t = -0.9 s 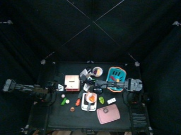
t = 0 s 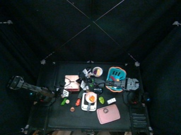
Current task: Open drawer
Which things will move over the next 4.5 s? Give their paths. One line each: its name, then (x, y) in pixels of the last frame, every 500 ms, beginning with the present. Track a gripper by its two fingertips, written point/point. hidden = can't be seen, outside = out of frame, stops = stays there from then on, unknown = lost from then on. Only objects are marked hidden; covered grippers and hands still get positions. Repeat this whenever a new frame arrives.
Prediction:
red-fronted wooden drawer: (72, 85) (72, 85) (72, 85) (72, 85) (72, 85) (72, 85) (72, 88) (71, 90) stops
left gripper: (71, 92)/(70, 94) (73, 91)/(72, 94) (74, 91)/(73, 93) (75, 90)/(74, 92) (75, 90)/(75, 92) (75, 91)/(74, 93) (75, 94)/(74, 96) (74, 97)/(74, 98) (74, 97)/(73, 99) (74, 98)/(73, 100)

